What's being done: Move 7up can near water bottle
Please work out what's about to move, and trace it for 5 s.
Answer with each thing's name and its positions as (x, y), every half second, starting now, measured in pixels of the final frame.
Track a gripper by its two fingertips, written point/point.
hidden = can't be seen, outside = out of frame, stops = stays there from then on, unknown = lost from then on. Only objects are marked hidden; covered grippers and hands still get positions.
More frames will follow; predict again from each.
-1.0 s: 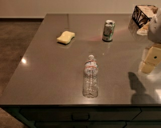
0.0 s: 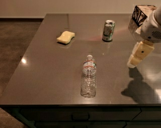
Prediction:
green and silver 7up can: (108, 31) (108, 31) (108, 31) (108, 31) (108, 31) (108, 31) (108, 31) (109, 30) (110, 30) (109, 34) (109, 38)
robot gripper: (130, 66)/(129, 62) (125, 56)/(125, 53) (120, 48)/(120, 45) (115, 41)/(116, 38) (110, 36)/(111, 34) (104, 34)/(106, 31) (101, 32)/(105, 28) (104, 30)/(107, 27) (105, 30)/(108, 26) (104, 35)/(107, 30) (104, 40)/(106, 35)

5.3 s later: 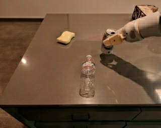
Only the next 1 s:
green and silver 7up can: (109, 41) (105, 47) (102, 52)
robot gripper: (104, 43)/(106, 38) (101, 48)/(103, 42) (97, 54)/(99, 47)

